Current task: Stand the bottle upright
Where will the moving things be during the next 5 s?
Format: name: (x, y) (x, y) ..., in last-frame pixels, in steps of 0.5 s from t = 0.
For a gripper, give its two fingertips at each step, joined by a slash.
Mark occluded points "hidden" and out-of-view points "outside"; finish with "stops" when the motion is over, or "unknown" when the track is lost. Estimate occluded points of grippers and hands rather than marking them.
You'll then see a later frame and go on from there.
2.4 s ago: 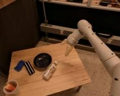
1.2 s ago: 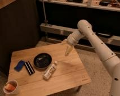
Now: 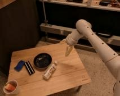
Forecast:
robot's right gripper: (65, 56)/(59, 45) (66, 56)/(59, 44) (65, 57)/(56, 46) (63, 61)/(52, 53) (64, 64)/(54, 56) (60, 65)/(51, 58) (61, 65)/(52, 58) (59, 65)/(52, 60) (58, 66)/(51, 61) (58, 66)/(51, 61) (57, 66)/(52, 62)

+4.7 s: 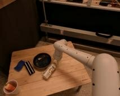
small white labeled bottle: (50, 71) (50, 70) (51, 70) (51, 69) (52, 68) (54, 66) (55, 64) (57, 62) (59, 61) (60, 60) (61, 60)
robot's right gripper: (58, 66)/(51, 61) (57, 65)/(52, 62) (57, 65)/(52, 62) (58, 62)/(53, 59) (59, 60)/(54, 57) (60, 58)/(55, 55) (61, 58)/(56, 54) (63, 56)/(57, 52) (64, 55)/(58, 51) (65, 55)/(60, 51) (65, 55)/(60, 52)

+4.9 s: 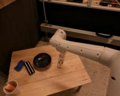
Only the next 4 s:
robot's right gripper: (65, 55)/(60, 52) (66, 55)/(60, 52) (66, 55)/(60, 51) (65, 55)/(60, 52) (65, 55)/(60, 52) (65, 55)/(60, 52) (65, 55)/(59, 52) (65, 56)/(59, 51) (67, 57)/(57, 50)

